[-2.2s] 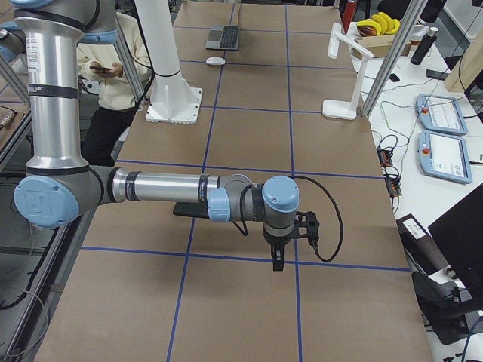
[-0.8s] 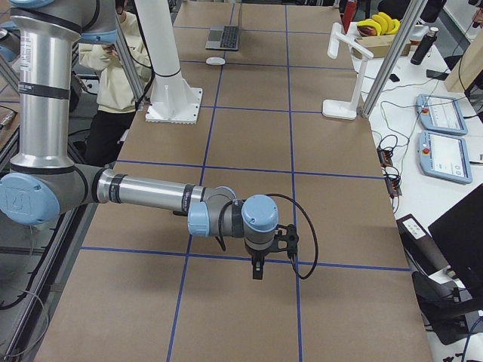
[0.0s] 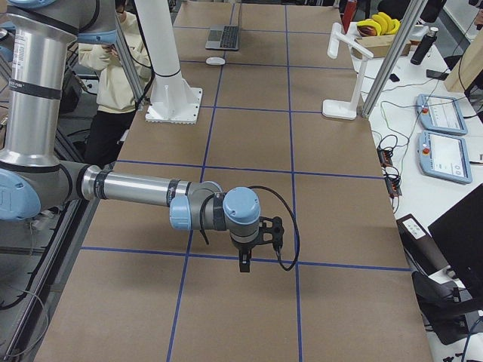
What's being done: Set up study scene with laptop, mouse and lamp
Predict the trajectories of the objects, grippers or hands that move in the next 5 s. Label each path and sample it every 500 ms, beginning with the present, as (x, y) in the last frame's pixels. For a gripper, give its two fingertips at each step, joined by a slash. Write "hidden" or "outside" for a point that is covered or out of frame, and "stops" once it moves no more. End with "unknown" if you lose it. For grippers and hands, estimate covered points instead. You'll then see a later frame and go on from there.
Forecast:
grey laptop: (224, 36) (224, 36) (224, 36) (226, 36) (232, 37) (240, 39) (249, 50) (258, 62) (267, 74) (277, 86) (287, 95)
robot's left gripper: (235, 1)/(247, 2) (237, 5)/(249, 5) (235, 9)/(247, 11) (244, 14)/(247, 14) (246, 14)/(247, 14) (253, 15)/(253, 15) (269, 14)/(270, 14) (276, 23)/(277, 23) (284, 40)/(285, 40) (293, 53)/(294, 53) (303, 65)/(304, 65)
robot's right gripper: (247, 238)/(246, 266) (246, 238)/(246, 265) (245, 237)/(245, 265) (244, 238)/(243, 266) (243, 238)/(243, 266) (242, 238)/(241, 266) (237, 241)/(235, 268) (235, 241)/(233, 268) (233, 242)/(231, 269) (232, 244)/(229, 271) (228, 246)/(225, 273)

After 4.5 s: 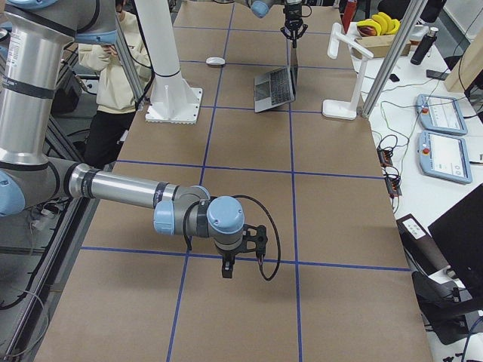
grey laptop: (276, 86) (286, 94) (295, 102) stops
robot's left gripper: (293, 52)/(294, 52) (303, 64)/(304, 64) (310, 74)/(311, 74) (310, 76)/(311, 76) (301, 71)/(308, 69) (285, 52)/(299, 47) (275, 44)/(285, 44) (270, 30)/(273, 32) (267, 22)/(266, 23) (264, 19)/(263, 21) (263, 19)/(260, 20)
robot's right gripper: (232, 244)/(229, 271) (228, 246)/(225, 273) (225, 248)/(222, 275) (225, 248)/(221, 276) (225, 248)/(221, 276) (229, 243)/(226, 270) (233, 235)/(230, 262) (225, 226)/(219, 250) (213, 217)/(207, 240) (206, 208)/(201, 230) (203, 203)/(199, 225)

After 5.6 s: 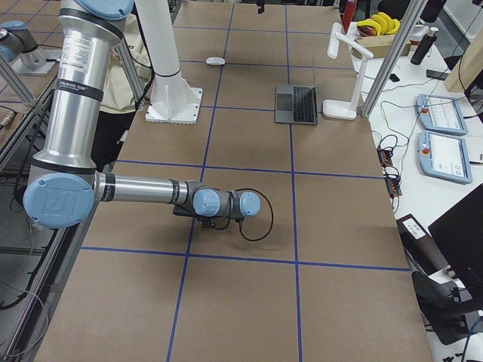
black mouse pad: (195, 207) (196, 206) (196, 205) (198, 202) (209, 191) (242, 163) (262, 143) (282, 123) (286, 125) (283, 137) (280, 146)
robot's left gripper: (262, 17)/(259, 19) (261, 16)/(259, 18) (261, 16)/(259, 18) (261, 16)/(259, 18) (261, 16)/(258, 17) (262, 15)/(259, 17) (266, 11)/(262, 13) (267, 7)/(263, 9) stops
robot's right gripper: (203, 199)/(200, 220) (206, 196)/(203, 217) (206, 199)/(203, 215) (205, 205)/(205, 206) (215, 192)/(215, 192) (251, 157)/(250, 158) (274, 129)/(274, 129) (288, 110)/(288, 110) (289, 100)/(289, 101) (289, 99)/(289, 102) (290, 96)/(290, 108)

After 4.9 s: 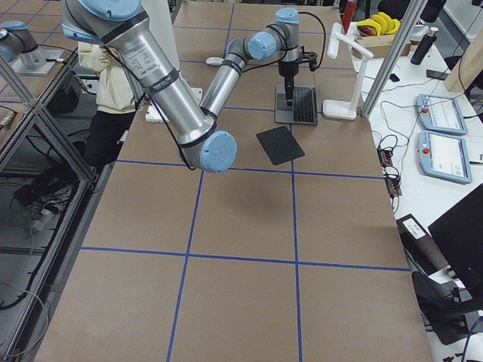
robot's left gripper: (266, 5)/(262, 7) (265, 5)/(264, 8) (261, 11)/(262, 14) (249, 24)/(251, 27) (238, 38)/(239, 43) (226, 50)/(228, 57) (219, 55)/(219, 63) (214, 58)/(214, 66) stops
robot's right gripper: (290, 97)/(290, 107) (286, 108)/(287, 120) (276, 132)/(279, 144) (266, 147)/(270, 159) (258, 164)/(263, 176) (260, 182)/(268, 196) (263, 194)/(274, 209) (265, 198)/(277, 214) stops

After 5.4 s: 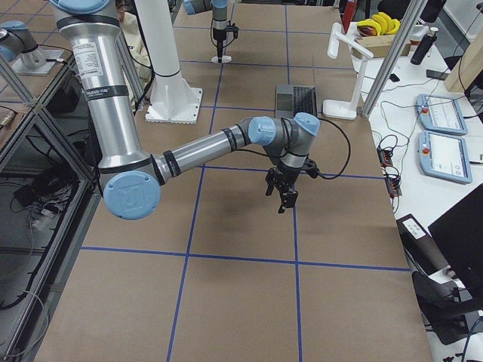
white computer mouse: (221, 59) (234, 69) (248, 79) (258, 87) (263, 91) hidden hidden hidden hidden hidden hidden
robot's left gripper: (219, 62)/(219, 66) (237, 77)/(237, 81) (247, 83)/(248, 88) (256, 89)/(256, 94) (265, 100)/(265, 105) (275, 113)/(276, 118) (272, 124)/(273, 130) (265, 129)/(265, 136) (265, 126)/(265, 136) (271, 115)/(270, 124) (275, 88)/(274, 97)
robot's right gripper: (268, 197)/(280, 213) (269, 193)/(280, 209) (270, 188)/(280, 205) (271, 185)/(280, 203) (271, 184)/(280, 203) (270, 186)/(279, 205) (270, 185)/(278, 204) (270, 184)/(279, 204) (271, 183)/(280, 203) (274, 180)/(282, 200) (275, 180)/(283, 200)

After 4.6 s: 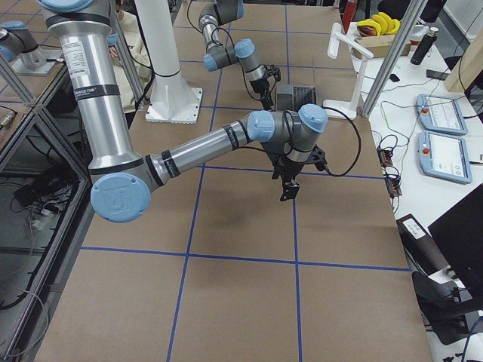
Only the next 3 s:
robot's left gripper: (271, 110)/(271, 119) (277, 84)/(277, 92) (291, 64)/(291, 72) (297, 43)/(296, 52) (298, 20)/(296, 28) (297, 1)/(295, 9) outside
robot's right gripper: (274, 180)/(283, 200) (275, 180)/(284, 200) (276, 181)/(284, 202) (279, 183)/(283, 204) (291, 187)/(295, 207) (304, 217)/(309, 240) (300, 238)/(306, 263)

